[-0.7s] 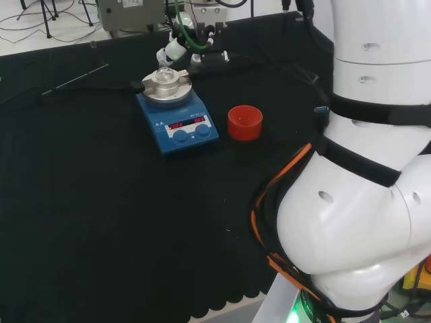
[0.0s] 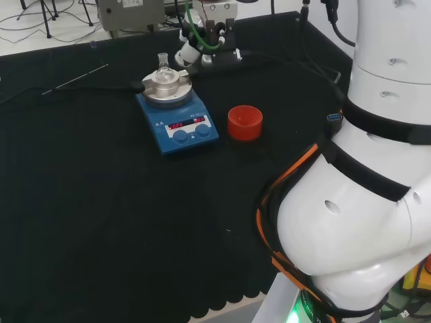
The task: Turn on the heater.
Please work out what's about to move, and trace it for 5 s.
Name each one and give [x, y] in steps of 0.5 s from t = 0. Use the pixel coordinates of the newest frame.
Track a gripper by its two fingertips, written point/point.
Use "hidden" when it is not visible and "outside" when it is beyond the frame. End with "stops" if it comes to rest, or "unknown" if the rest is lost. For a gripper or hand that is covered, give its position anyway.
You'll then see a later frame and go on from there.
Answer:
robot gripper: [182, 61]/[183, 43] [188, 70]/[184, 51] [195, 79]/[185, 60] [202, 89]/[188, 71] [211, 107]/[195, 90] [209, 115]/[193, 99] [206, 122]/[188, 108] [203, 129]/[184, 114] [202, 133]/[184, 120] [200, 137]/[182, 125] [198, 139]/[180, 128]

